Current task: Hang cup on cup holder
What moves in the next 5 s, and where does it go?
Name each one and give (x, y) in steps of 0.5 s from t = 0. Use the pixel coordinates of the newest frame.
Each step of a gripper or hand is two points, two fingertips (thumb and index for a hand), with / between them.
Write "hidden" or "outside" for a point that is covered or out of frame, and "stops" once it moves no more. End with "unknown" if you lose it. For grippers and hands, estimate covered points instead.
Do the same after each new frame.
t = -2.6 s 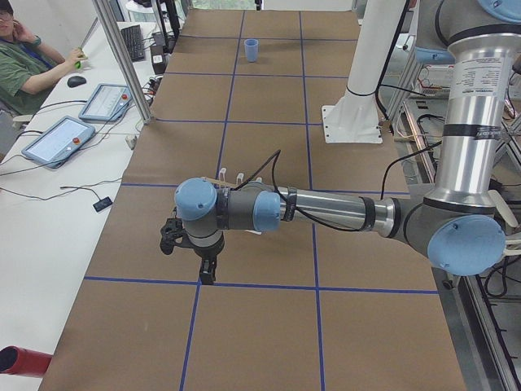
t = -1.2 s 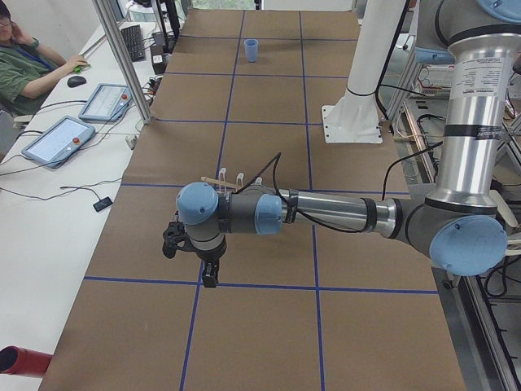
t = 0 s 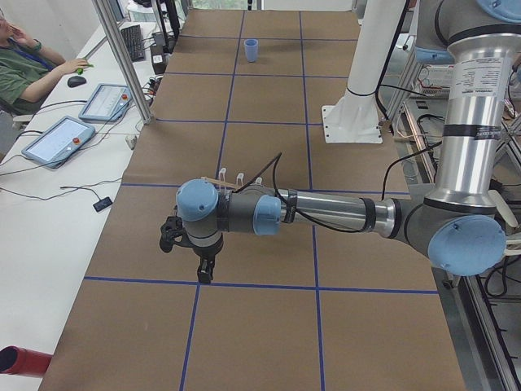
light blue cup: (252, 51) (252, 51) (252, 51) (252, 51) (252, 51) (250, 50) (246, 48) (238, 45) (240, 42) (242, 38) (252, 33)
human hand on the left: (11, 34)/(8, 25) (15, 37)/(10, 29) (18, 39)/(11, 32) (27, 37)/(22, 31) (42, 33)/(41, 26) (47, 29)/(47, 22) (42, 27)/(40, 21) (26, 32)/(20, 25) stops
robot's left gripper: (209, 278)/(216, 248) (208, 277)/(215, 247) (209, 278)/(215, 248) (208, 277)/(214, 248) (208, 278)/(215, 248) (208, 277)/(214, 247) (207, 276)/(214, 246) (195, 259)/(203, 231) (185, 214)/(191, 187) (204, 164)/(205, 137) (223, 111)/(220, 85)
robot's right gripper: (250, 10)/(250, 4) (248, 21)/(248, 15) (248, 32)/(247, 26) (249, 40)/(247, 33) (250, 44)/(249, 38) (251, 47)/(251, 46) (247, 44)/(247, 44) (238, 42)/(238, 42) (236, 45)/(236, 45) (243, 41)/(243, 41) (254, 37)/(254, 38)

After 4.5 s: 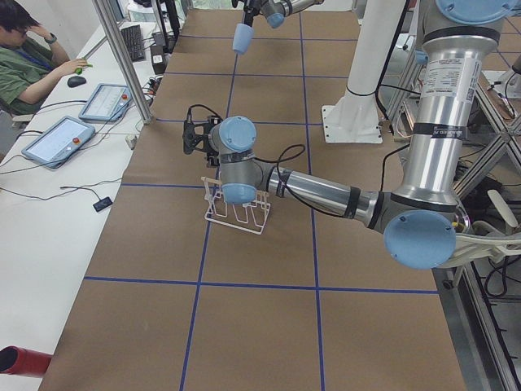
light blue cup: (242, 38) (252, 32) (265, 26) (272, 22) (274, 22) (276, 23) (278, 24) (278, 24) (278, 24) (278, 24) (264, 39)
human hand on the right: (83, 62)/(90, 65) (83, 62)/(90, 65) (83, 62)/(90, 65) (83, 62)/(90, 65) (83, 62)/(90, 65) (83, 61)/(90, 65) (82, 61)/(89, 64) (80, 59)/(87, 61) (74, 62)/(81, 62) (62, 71)/(67, 69) (53, 75)/(53, 77)
human hand on the left: (28, 30)/(21, 24) (27, 29)/(20, 23) (27, 27)/(20, 21) (29, 22)/(23, 14) (32, 18)/(26, 8) (32, 19)/(26, 10) (32, 20)/(27, 11) (34, 21)/(31, 11) (36, 22)/(34, 12) (38, 22)/(34, 13) (40, 43)/(35, 40)
robot's left gripper: (205, 162)/(206, 135) (224, 109)/(220, 83) (252, 68)/(246, 45) (267, 52)/(261, 31) (271, 50)/(265, 29) (273, 49)/(267, 28) (276, 49)/(270, 29) (278, 49)/(272, 29) (279, 45)/(274, 29) (280, 43)/(275, 27) (267, 44)/(264, 27)
robot's right gripper: (243, 41)/(243, 41) (254, 37)/(254, 37) (266, 33)/(266, 34) (272, 32)/(272, 33) (274, 33)/(274, 34) (277, 35)/(277, 36) (278, 37)/(278, 38) (278, 37)/(278, 38) (277, 33)/(277, 42) (267, 21)/(266, 40) (243, 27)/(241, 38)

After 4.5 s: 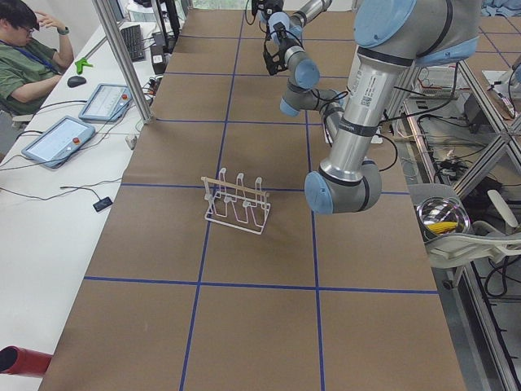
light blue cup: (278, 24) (264, 39) (249, 55) (240, 76) (237, 101) (234, 125) (222, 141) (218, 149) (219, 154) (220, 159) (221, 165)
human hand on the right: (62, 72)/(66, 69) (52, 75)/(52, 77) (43, 78)/(38, 84) (38, 80)/(31, 88) stops
human hand on the left: (38, 22)/(34, 13) (40, 44)/(35, 41) (42, 66)/(36, 69) (43, 75)/(36, 82) stops
robot's left gripper: (280, 43)/(275, 27) (266, 45)/(264, 27) (252, 59)/(251, 41) (233, 84)/(233, 67) (229, 103)/(231, 89) (230, 122)/(235, 111) (215, 140)/(220, 130) (205, 152)/(211, 142) (206, 156)/(212, 146) (212, 159)/(218, 148) (213, 163)/(219, 152)
robot's right gripper: (266, 20)/(265, 39) (242, 28)/(240, 38) (232, 32)/(230, 31) (235, 25)/(233, 18) (242, 17)/(241, 10) (243, 18)/(243, 10) (249, 17)/(249, 9) stops

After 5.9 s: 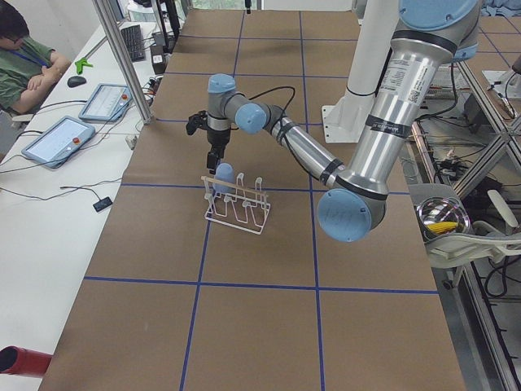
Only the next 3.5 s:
robot's left gripper: (213, 174)/(221, 159) (211, 182)/(219, 166) (196, 192)/(206, 174) (180, 237)/(193, 213) (194, 275)/(206, 247) (204, 288)/(214, 259) stops
robot's right gripper: (249, 15)/(250, 8) (249, 14)/(250, 7) (249, 11)/(250, 5) (251, 8)/(252, 2) (257, 6)/outside stops

